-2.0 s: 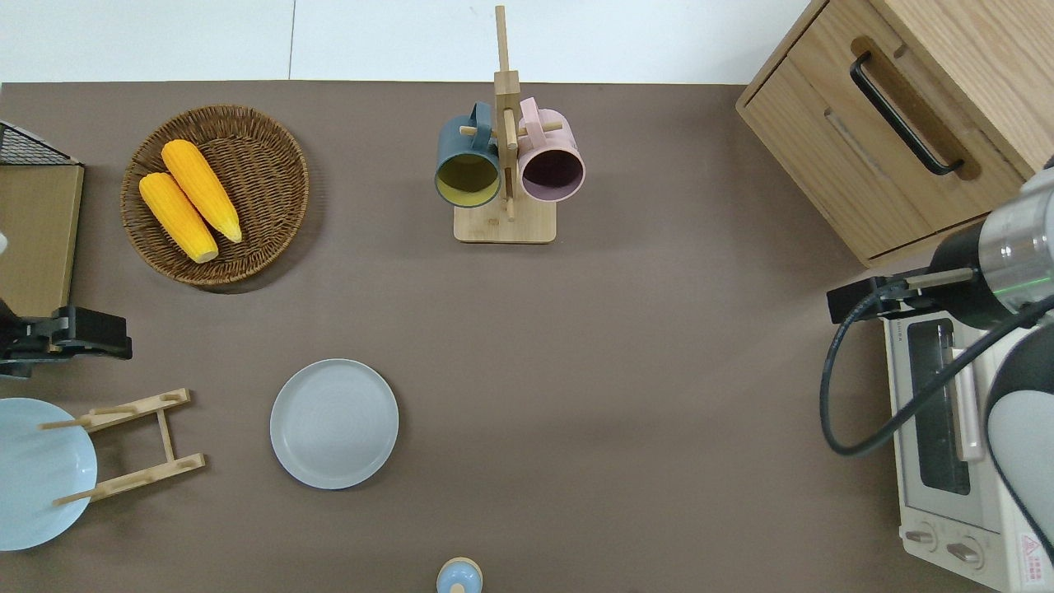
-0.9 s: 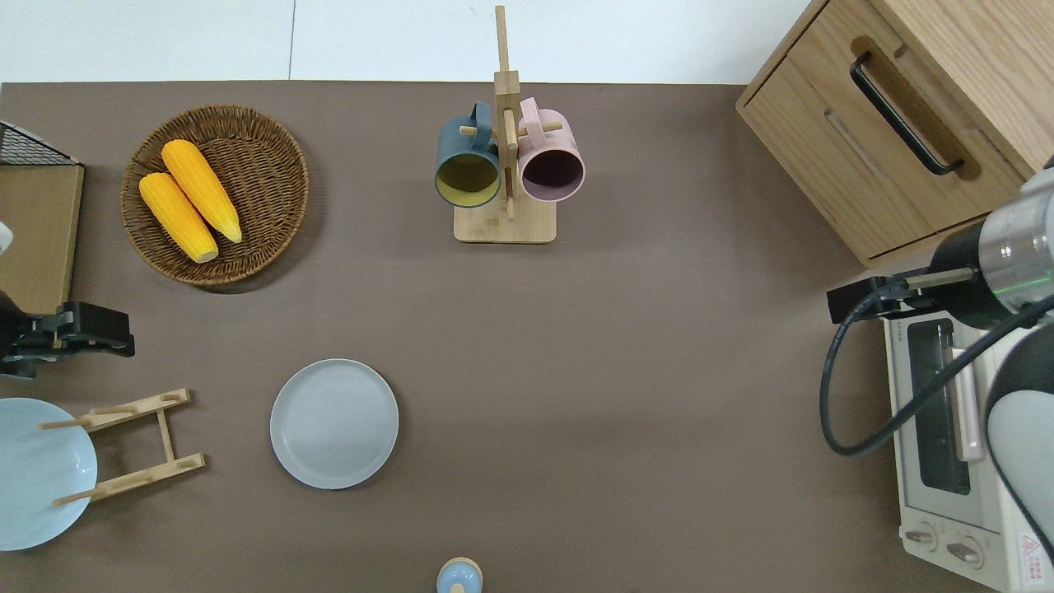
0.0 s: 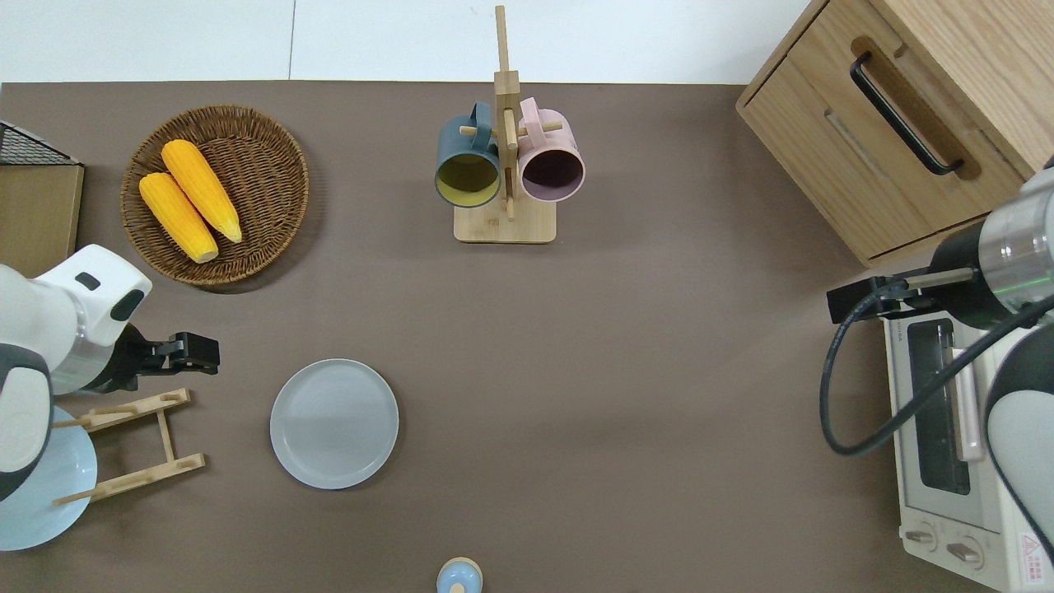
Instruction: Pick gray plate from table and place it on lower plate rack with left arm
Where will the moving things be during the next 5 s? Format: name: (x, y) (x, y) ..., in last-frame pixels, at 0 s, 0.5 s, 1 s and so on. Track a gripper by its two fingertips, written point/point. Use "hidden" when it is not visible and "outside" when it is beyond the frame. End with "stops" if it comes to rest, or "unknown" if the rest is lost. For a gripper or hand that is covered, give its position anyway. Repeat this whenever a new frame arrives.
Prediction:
gray plate: (334, 423) (334, 423) (334, 423) (334, 423) (334, 423) (334, 423) (333, 418) (317, 415) (270, 420) (193, 437) hidden
robot's left gripper: (211, 367)/(137, 383) (255, 383)/(189, 399) (272, 410)/(209, 426) (282, 432)/(221, 450) (302, 447)/(244, 466) (308, 443)/(263, 459) (290, 448)/(286, 450) (272, 437)/(269, 438) (206, 442)/(203, 443) (110, 460)/(105, 461) (13, 480)/(8, 480)

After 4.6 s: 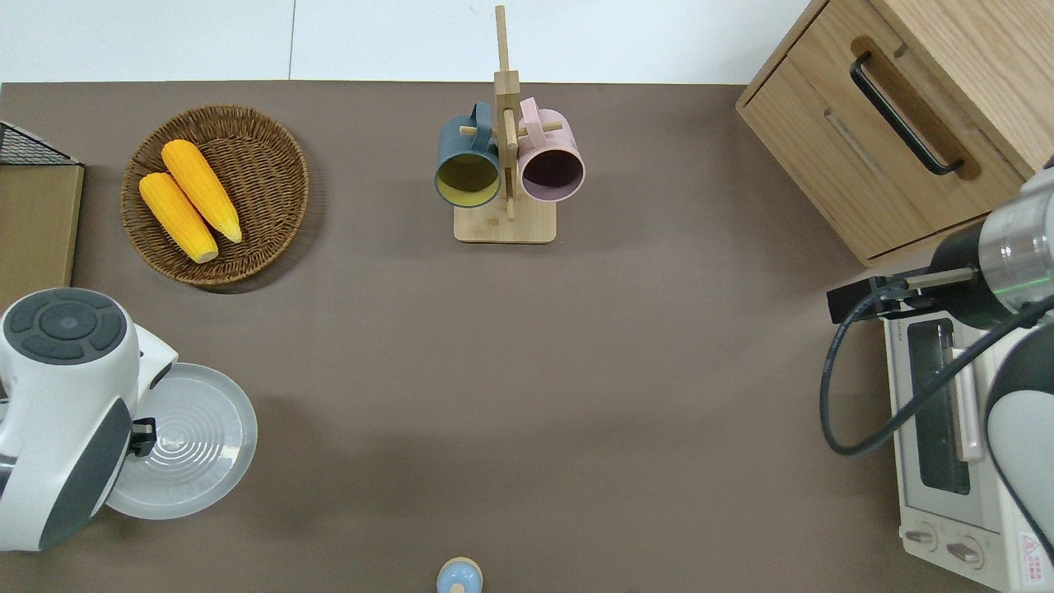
gray plate: (178, 440) hidden hidden (80, 439) (87, 444) (95, 453) (88, 456) (85, 456) (87, 455) (103, 452) (119, 443)
robot's left gripper: (90, 465)/(86, 466) outside outside outside outside (12, 495)/(11, 495) (6, 500)/(4, 501) outside outside (28, 505)/(27, 505) (50, 488)/(49, 489)

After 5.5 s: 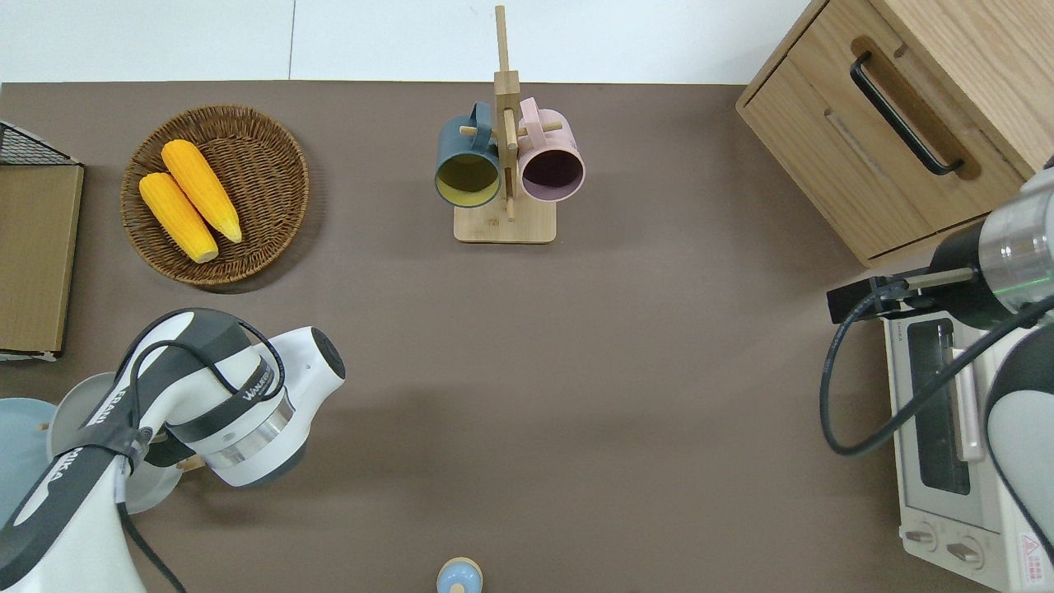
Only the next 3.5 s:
robot's left gripper: (74, 477)/(45, 495) (116, 438)/(50, 474) (158, 420)/(76, 459) (229, 393)/(150, 432) (218, 374)/(132, 414) (141, 362)/(45, 390) (135, 374)/(40, 380) (103, 379)/(13, 386)

